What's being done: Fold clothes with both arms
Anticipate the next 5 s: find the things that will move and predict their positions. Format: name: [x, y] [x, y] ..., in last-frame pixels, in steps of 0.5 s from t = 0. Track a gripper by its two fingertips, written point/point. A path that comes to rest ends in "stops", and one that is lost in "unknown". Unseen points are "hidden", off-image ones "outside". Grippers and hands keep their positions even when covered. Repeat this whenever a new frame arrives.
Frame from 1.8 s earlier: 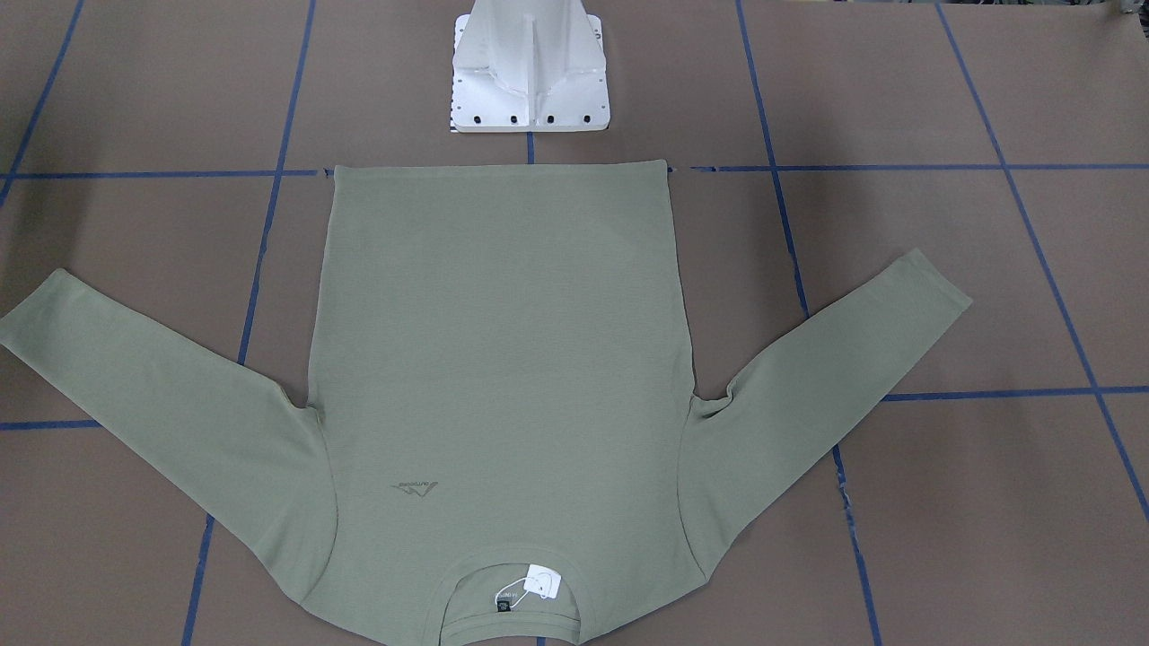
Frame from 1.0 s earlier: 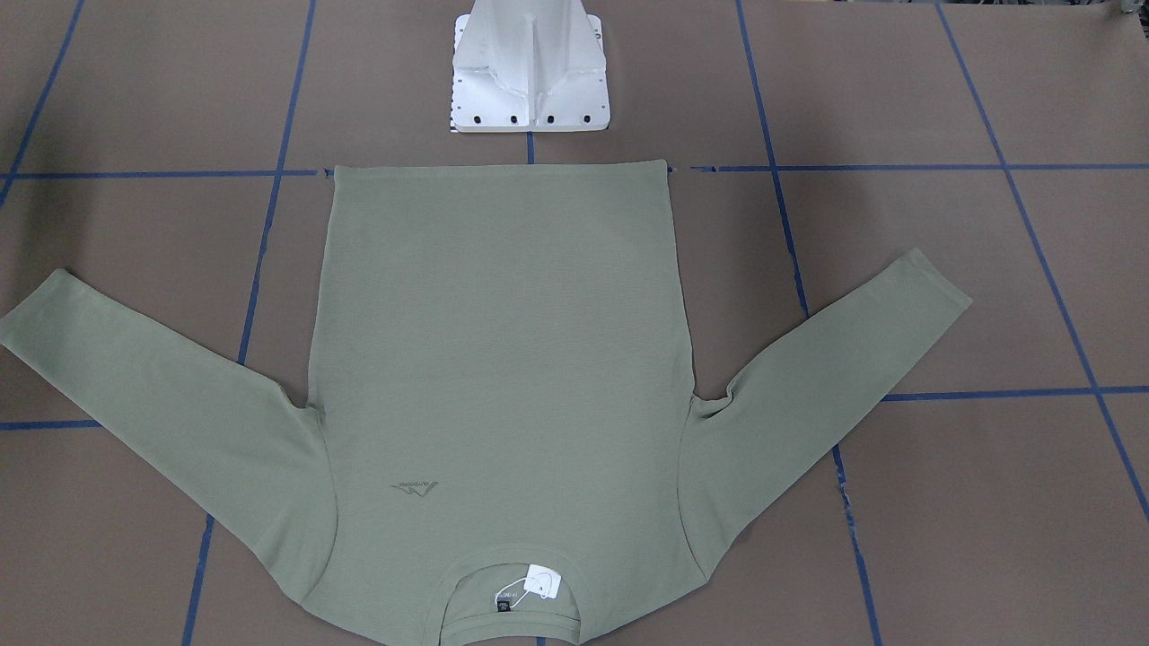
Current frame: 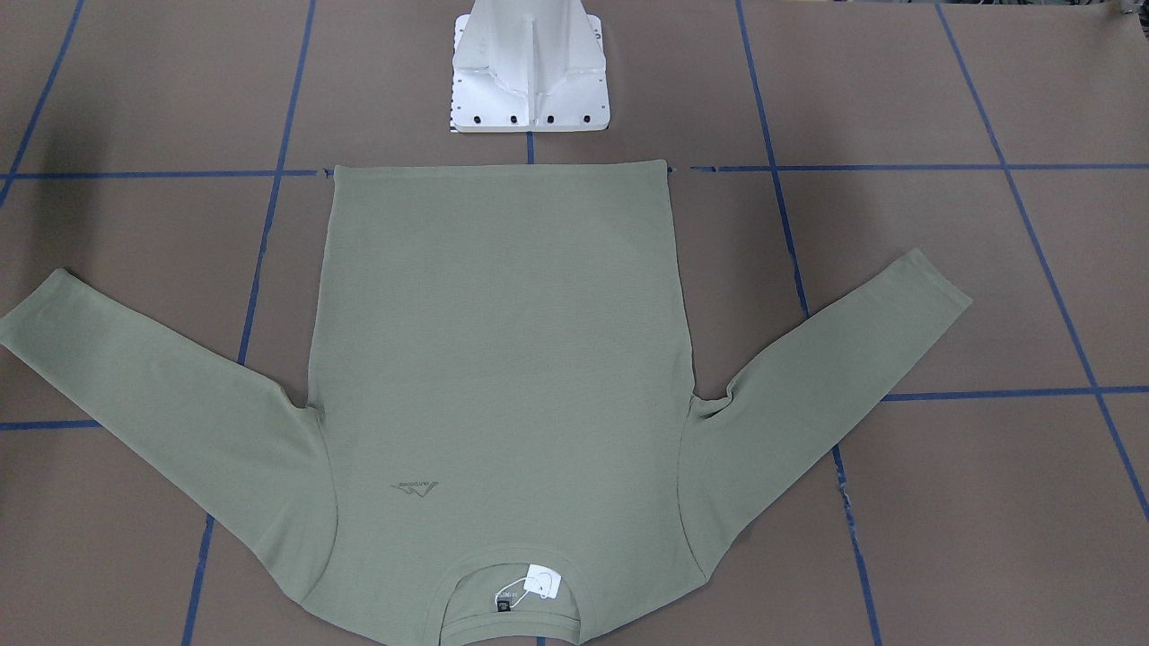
robot's right gripper: outside outside [7, 335]/outside [11, 336]/outside [16, 335]/outside [20, 334]/outside [18, 333]/outside [15, 337]/outside [19, 346]/[18, 346] [38, 334]/[36, 334] [66, 313]/[64, 312]

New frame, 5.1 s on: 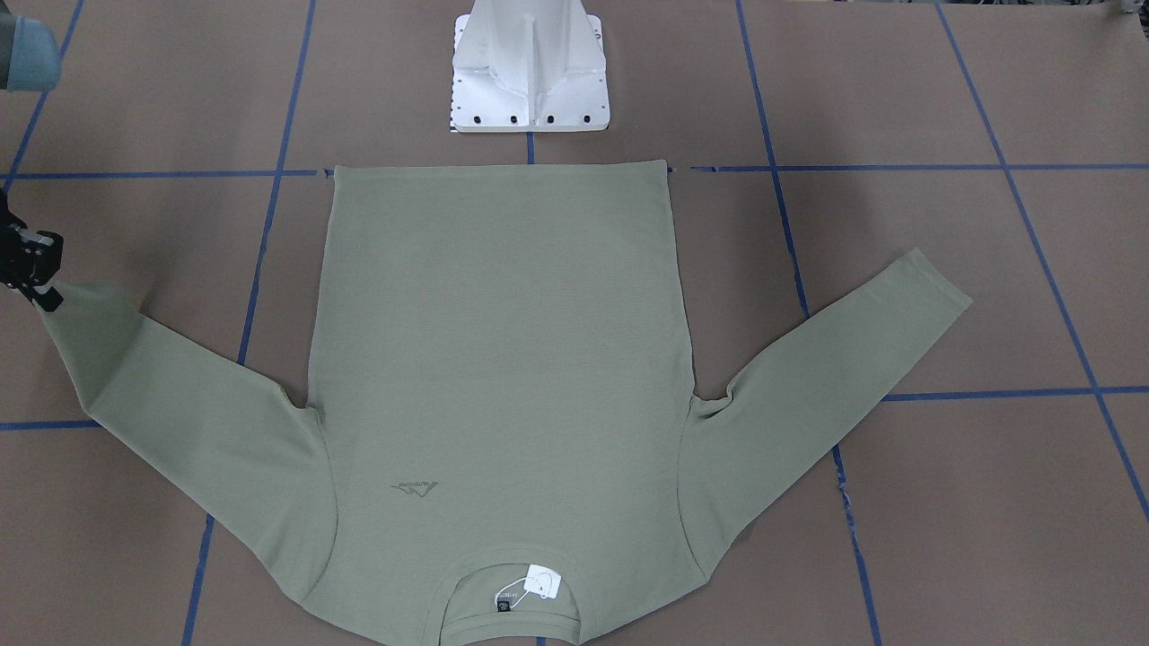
green long-sleeve shirt: [506, 402] [529, 405] [539, 407] stops
robot's left gripper: outside outside outside outside outside outside outside outside [1109, 298]/[1034, 266] [1018, 285]/[955, 253] [974, 281]/[918, 250]
robot's right gripper: [74, 316]/[73, 315] [240, 357]/[238, 357] [482, 422]/[480, 422] [607, 411]/[605, 411] [656, 393]/[654, 393] [676, 404]/[647, 400] [696, 422]/[616, 408] [623, 444]/[534, 433] [377, 426]/[280, 434] [92, 376]/outside [14, 321]/outside

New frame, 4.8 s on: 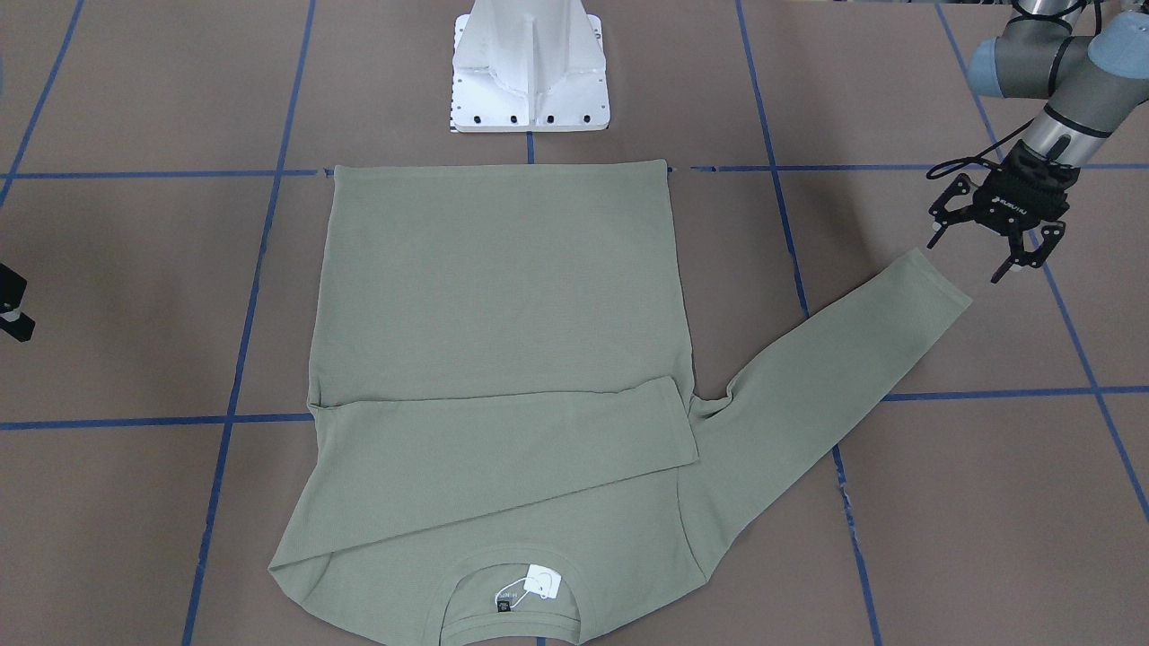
green long-sleeve shirt: [548, 406] [548, 406] [548, 406] [548, 406] [548, 406] [545, 406] [536, 408] [525, 410] [513, 411] stops
robot's left gripper: [991, 281]/[932, 250] [961, 281]/[906, 250] [948, 278]/[897, 248] [937, 274]/[903, 254] [930, 272]/[906, 258] [914, 268]/[913, 267] [912, 318]/[910, 317] [812, 380]/[810, 379] [612, 412]/[610, 411] [460, 398]/[458, 398] [390, 355]/[388, 354]
robot's right gripper: [25, 336]/outside [10, 317]/outside [8, 316]/outside [8, 317]/outside [8, 317]/outside [7, 317]/outside outside outside outside stops

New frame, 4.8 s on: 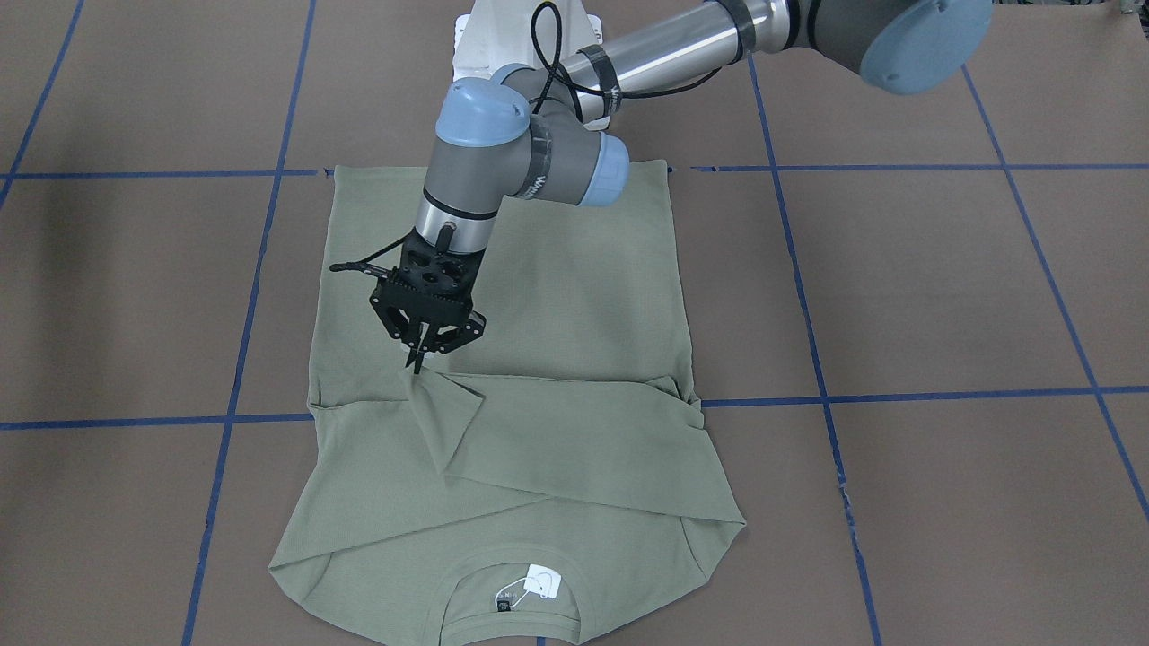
robot's left gripper: [415, 371]/[413, 370] [369, 342]/[367, 342] [381, 343]/[333, 322] [481, 349]/[411, 317] [677, 341]/[605, 304] [770, 342]/[699, 303] [787, 342]/[717, 304] stops
robot's right gripper: outside outside outside outside [254, 333]/[165, 349] [426, 347]/[352, 353] [459, 368]/[400, 372] [456, 393]/[409, 397] [451, 400]/[419, 403] [434, 402]/[433, 402] [399, 407]/[398, 407]

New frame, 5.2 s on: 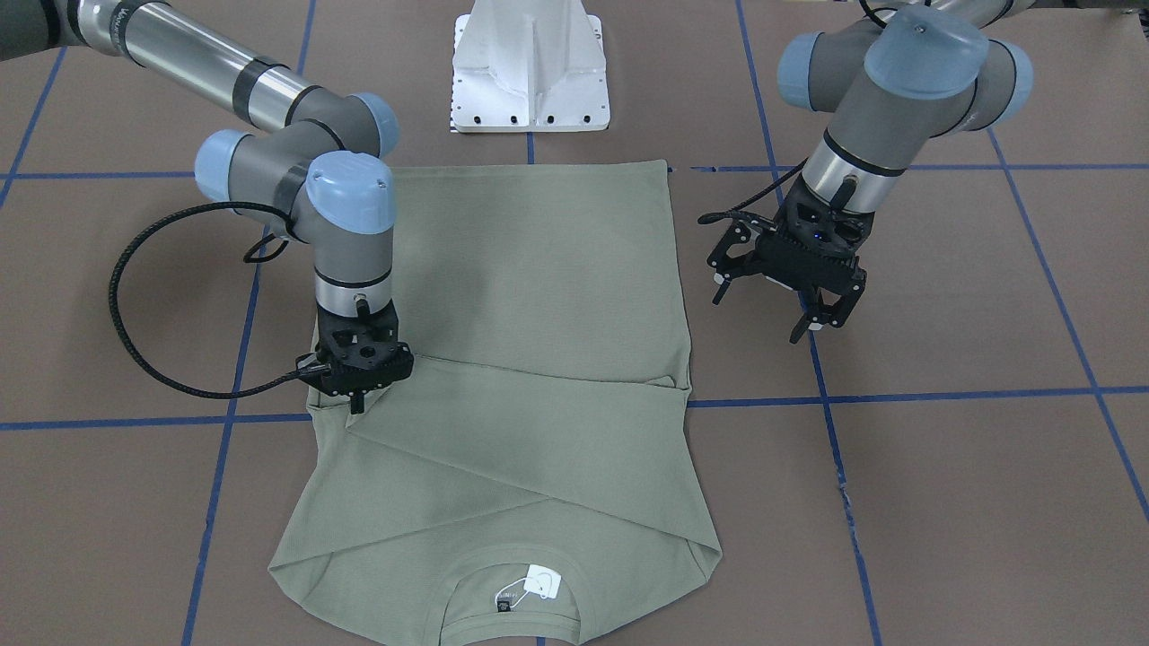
robot's left gripper: [789, 338]/[720, 303] [784, 337]/[714, 301] [778, 324]/[708, 294] [720, 245]/[658, 230] [669, 200]/[626, 195] [677, 184]/[638, 183] [671, 167]/[635, 167] [668, 168]/[639, 169] [661, 169]/[644, 170] [649, 165]/[647, 165] [637, 143]/[635, 143]
robot's right gripper: [362, 411]/[361, 412] [318, 417]/[315, 418] [367, 380]/[308, 390] [364, 257]/[297, 262] [369, 204]/[314, 207] [369, 191]/[315, 194] [369, 191]/[315, 194] [370, 190]/[316, 193] [370, 190]/[316, 193] [364, 194]/[310, 195] [343, 195]/[300, 188]

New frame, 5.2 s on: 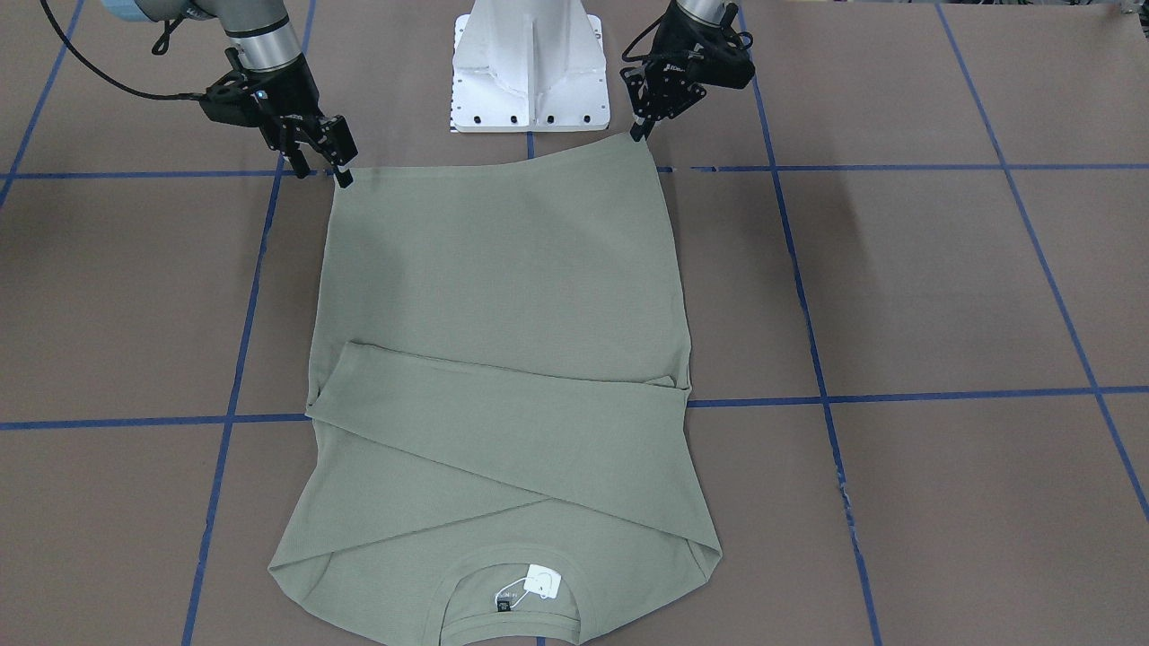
green long-sleeve shirt: [501, 406] [501, 405] [501, 404] [500, 395] [495, 364] [492, 324] [494, 296] [494, 344] [493, 366] [492, 376] [492, 377]
robot's left gripper: [637, 142]/[635, 142] [638, 142]/[636, 141] [639, 143]/[637, 143] [641, 144]/[639, 144] [644, 137]/[642, 137] [662, 27]/[659, 26] [642, 60]/[639, 60] [668, 185]/[665, 185] [691, 295]/[688, 295] [685, 396]/[683, 396] [691, 425]/[689, 426]
robot's right gripper: [346, 190]/[306, 182] [360, 183]/[323, 175] [362, 183]/[329, 177] [357, 183]/[340, 179] [341, 154]/[339, 154] [319, 47]/[317, 46] [343, 80]/[340, 79] [336, 186]/[333, 185] [315, 296]/[312, 296] [299, 405]/[296, 405] [277, 444]/[274, 443]

